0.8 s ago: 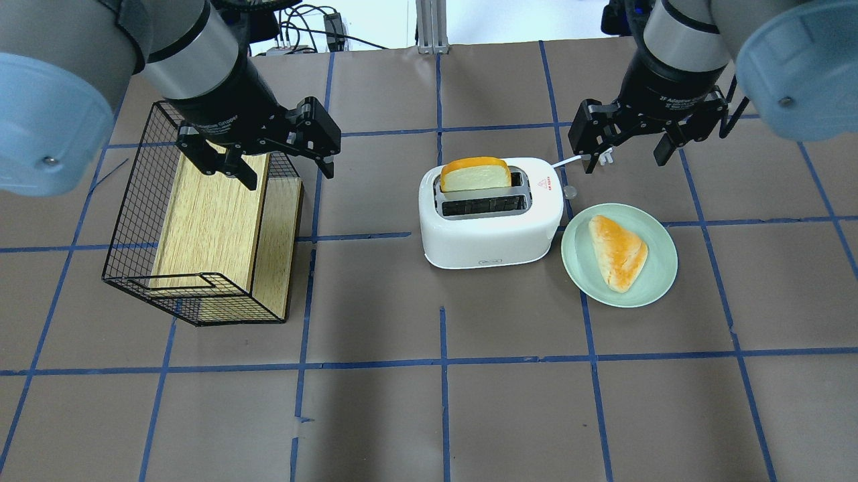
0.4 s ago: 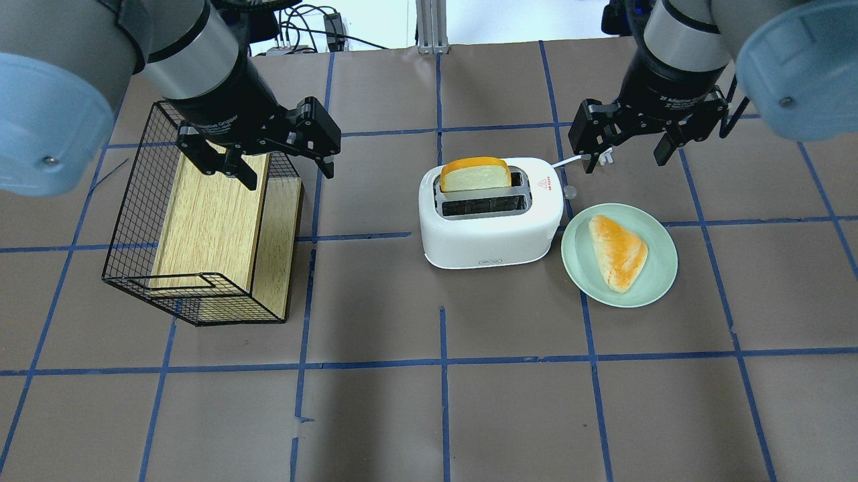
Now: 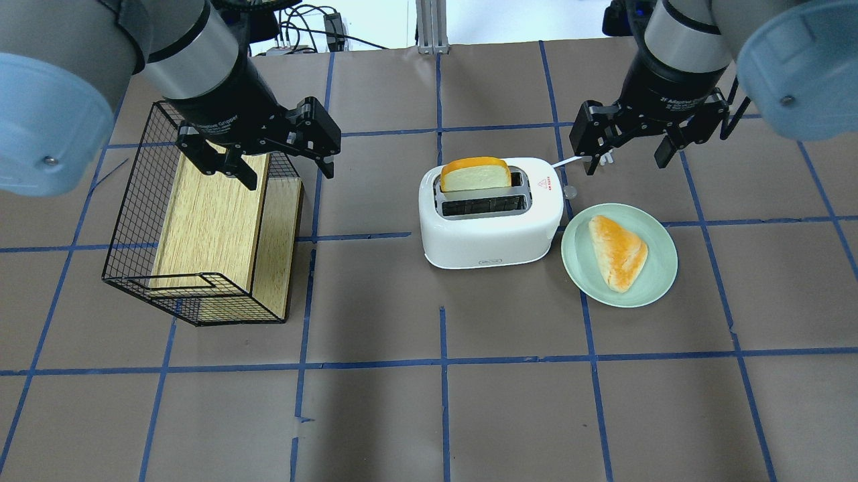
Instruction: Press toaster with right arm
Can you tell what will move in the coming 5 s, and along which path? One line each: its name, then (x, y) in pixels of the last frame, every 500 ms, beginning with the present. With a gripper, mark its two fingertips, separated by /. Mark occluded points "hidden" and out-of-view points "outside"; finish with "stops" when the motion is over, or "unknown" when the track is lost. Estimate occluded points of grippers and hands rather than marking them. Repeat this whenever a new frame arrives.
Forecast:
grey toaster lever: (570, 191) (570, 191) (570, 191) (570, 191) (570, 191) (570, 191) (570, 193) (569, 198) (568, 204) (567, 210) (566, 213)
right gripper: (590, 173)/(661, 166) (591, 172)/(660, 166) (598, 174)/(640, 166) (610, 163)/(615, 162) (591, 162)/(597, 162) (581, 173)/(585, 174) (573, 185)/(577, 186) (569, 194)/(573, 195) (568, 200)/(572, 202) (567, 206)/(571, 207) (566, 209)/(570, 210)

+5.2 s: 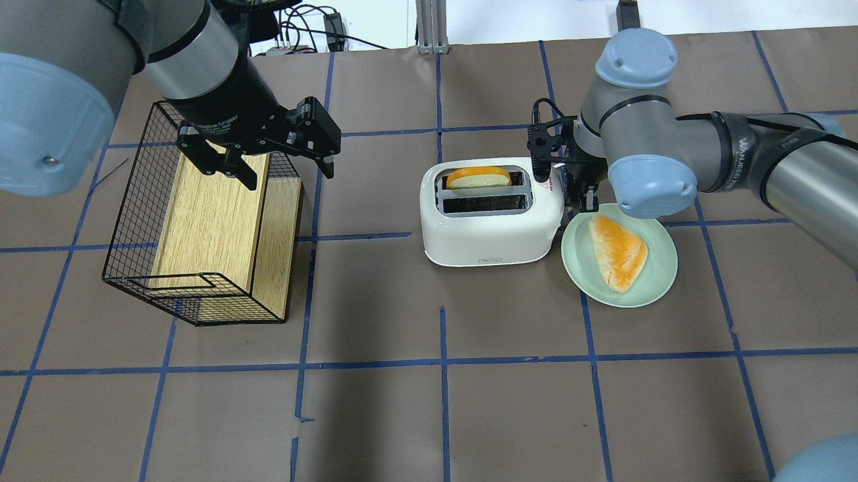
grey toaster lever: (566, 214) (566, 214) (566, 214) (567, 207) (571, 193) stops
right gripper: (566, 210)/(570, 212) (566, 211)/(570, 212) (566, 211)/(570, 213) (567, 203)/(571, 205) (577, 191)/(581, 194) (590, 191)/(596, 193) (608, 177)/(613, 176) (621, 160)/(627, 159) (617, 170)/(633, 167) (594, 162)/(655, 156) (586, 157)/(662, 149)

